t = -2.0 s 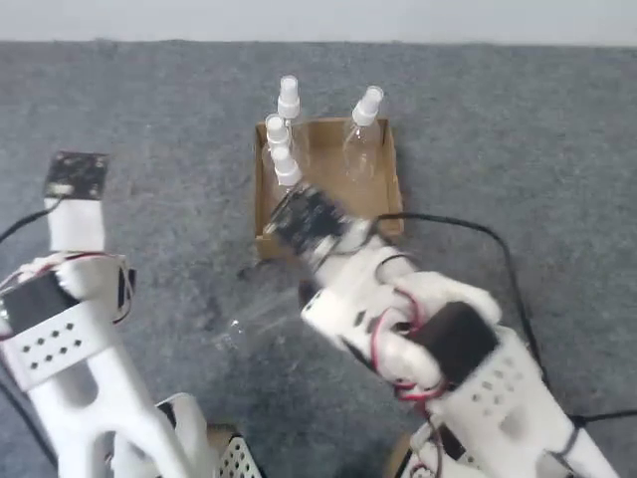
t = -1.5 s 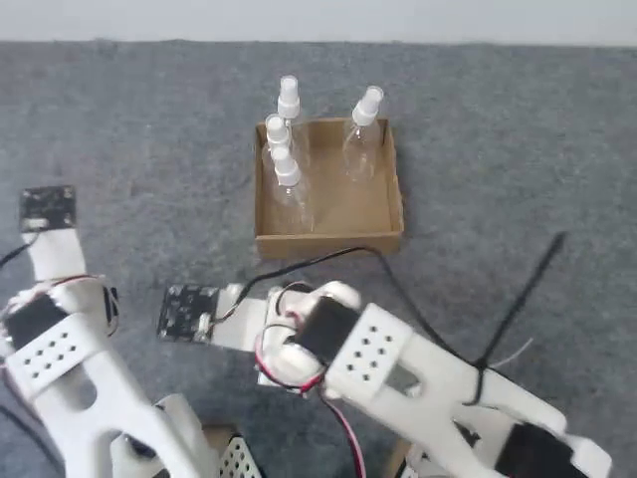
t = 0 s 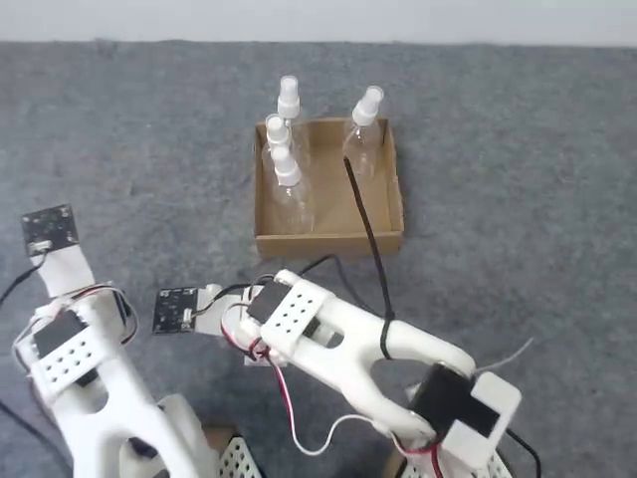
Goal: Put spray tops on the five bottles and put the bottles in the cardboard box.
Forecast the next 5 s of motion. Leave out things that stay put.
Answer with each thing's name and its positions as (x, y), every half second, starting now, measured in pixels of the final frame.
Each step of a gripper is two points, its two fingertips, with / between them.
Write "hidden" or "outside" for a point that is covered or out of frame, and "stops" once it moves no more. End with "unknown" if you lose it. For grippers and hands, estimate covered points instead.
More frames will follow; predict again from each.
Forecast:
clear plastic bottle: hidden hidden (279, 325) (329, 301) (438, 288) (512, 314) (526, 322) (533, 331) (512, 340) (482, 343) (479, 342)
white spray top with tube: (460, 376) (460, 376) (460, 376) (460, 376) (460, 376) (460, 376) (460, 376) (458, 377) (447, 382) (437, 388) (435, 391)
right gripper: (276, 340)/(260, 295) (279, 342)/(264, 302) (282, 344)/(268, 310) (324, 320)/(325, 282) (423, 303)/(443, 268) (491, 323)/(526, 300) (505, 329)/(540, 310) (513, 336)/(548, 319) (493, 346)/(527, 327) (463, 351)/(495, 329) (461, 350)/(492, 327)

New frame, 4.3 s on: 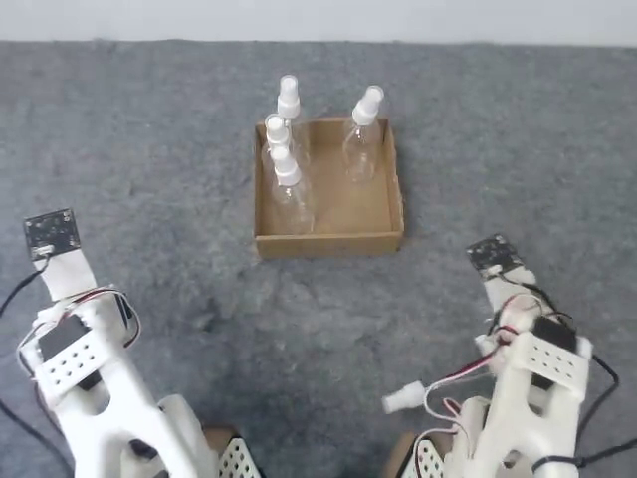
clear plastic bottle: (500, 346) (469, 341) (497, 346) (529, 359) (533, 356) hidden hidden hidden (552, 359) (562, 340) hidden
left gripper: (114, 323)/(123, 316) (114, 323)/(123, 316) (114, 323)/(123, 316) (114, 323)/(123, 316) (114, 323)/(123, 316) (114, 323)/(123, 316) (114, 323)/(123, 316) (114, 323)/(123, 316) (121, 321)/(130, 314) (170, 311)/(180, 306) (269, 307)/(281, 303)
right gripper: (481, 352)/(514, 332) (451, 350)/(481, 326) (478, 353)/(510, 331) (508, 366)/(545, 345) (508, 366)/(558, 340) (511, 364)/(565, 339) (517, 364)/(568, 342) (519, 367)/(564, 345) (525, 364)/(565, 344) (548, 344)/(588, 331) (588, 348)/(629, 345)

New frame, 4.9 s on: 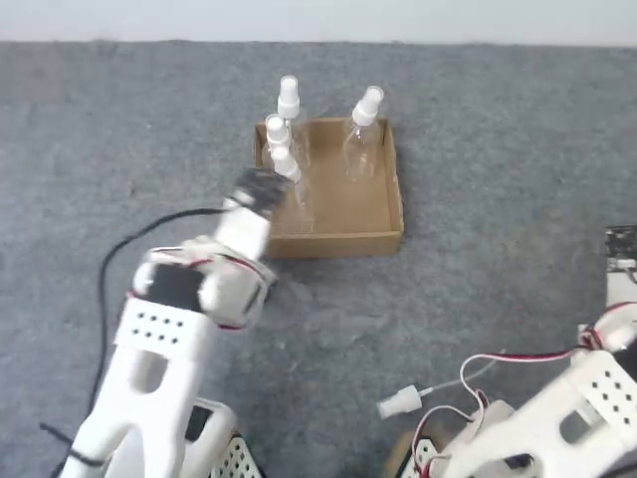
white spray top with tube: (433, 388) (433, 388) (433, 388) (433, 388) (433, 388) (433, 388) (432, 385) (428, 375) (425, 366) (393, 359) (318, 355)
left gripper: (255, 296)/(266, 293) (326, 353)/(343, 344) (362, 381)/(381, 384) (374, 387)/(394, 416) (381, 387)/(404, 439) (383, 390)/(403, 436) (382, 388)/(397, 425) (375, 379)/(387, 410) (368, 370)/(377, 395) (334, 352)/(335, 378) (257, 321)/(246, 360)

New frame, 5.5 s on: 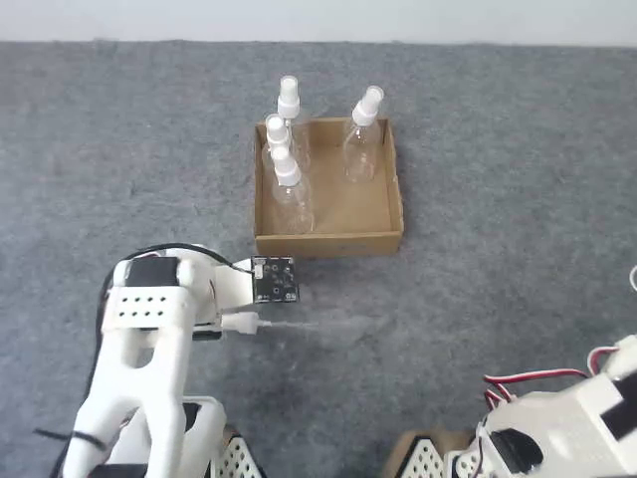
white spray top with tube: (277, 323) (276, 320) (276, 317) (276, 319) (277, 325) (277, 330) (278, 333) (274, 340) (267, 352) (263, 350) (262, 350)
left gripper: (223, 309)/(223, 335) (224, 312)/(230, 324) (225, 316)/(237, 313) (226, 318)/(246, 304) (228, 319)/(256, 296) (230, 319)/(266, 288) (231, 320)/(264, 289) (233, 321)/(256, 301) (233, 323)/(250, 308) (229, 322)/(245, 308) (227, 322)/(244, 308)
right gripper: outside outside outside outside outside outside outside outside outside (528, 314)/(569, 294) (449, 305)/(490, 285)

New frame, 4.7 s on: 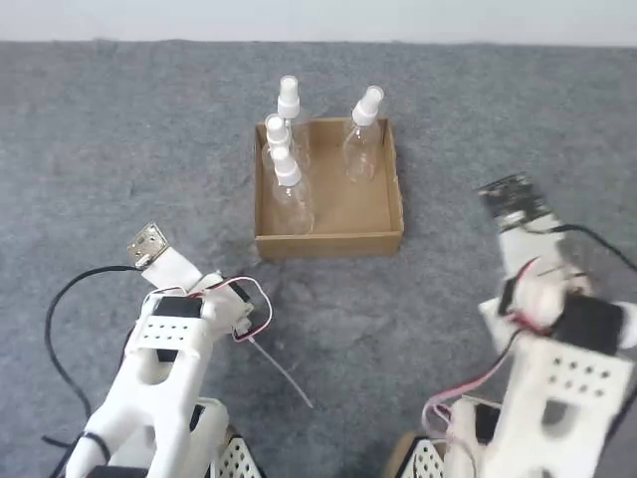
clear plastic bottle: hidden (459, 318) (424, 316) (388, 315) (385, 316) (383, 318) (382, 318) (383, 316) (378, 304) (372, 293) (371, 294)
white spray top with tube: (262, 350) (262, 350) (262, 350) (262, 350) (251, 334) (238, 307) (221, 271) (204, 231) (219, 222) (239, 223) (253, 228)
left gripper: (227, 322)/(244, 308) (227, 322)/(244, 308) (227, 322)/(244, 308) (227, 322)/(244, 308) (212, 307)/(226, 289) (195, 280)/(204, 262) (172, 246)/(179, 228) (148, 211)/(153, 192) (162, 201)/(167, 182) (182, 199)/(187, 180) (198, 202)/(204, 183)
right gripper: (495, 314)/(535, 292) (419, 300)/(460, 280) (386, 305)/(426, 274) (352, 310)/(391, 269) (349, 307)/(384, 272) (347, 312)/(381, 277) (347, 312)/(382, 277) (347, 309)/(383, 276) (339, 292)/(375, 262) (331, 275)/(366, 249) (331, 277)/(365, 248)

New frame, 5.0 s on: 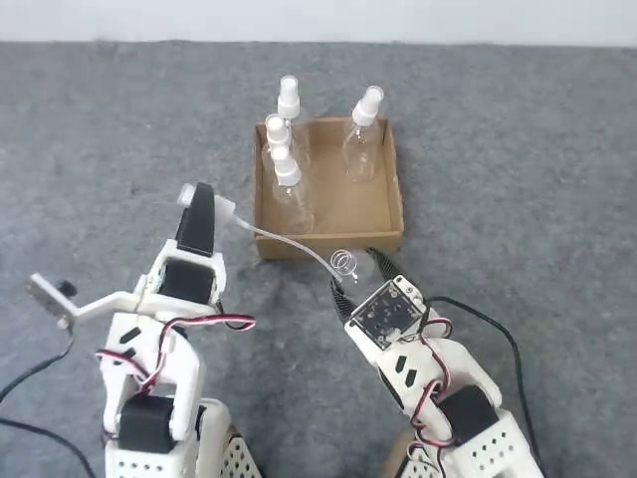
white spray top with tube: (253, 228) (251, 221) (254, 221) (256, 219) (264, 223) (274, 229) (252, 217) (243, 212) (255, 218) (285, 235) (325, 259)
left gripper: (198, 202)/(204, 183) (195, 196)/(202, 177) (199, 195)/(206, 176) (202, 193)/(210, 174) (211, 195)/(220, 176) (222, 199)/(233, 180) (196, 192)/(204, 172) (185, 190)/(192, 170) (199, 194)/(207, 174) (234, 204)/(246, 186) (282, 221)/(297, 208)

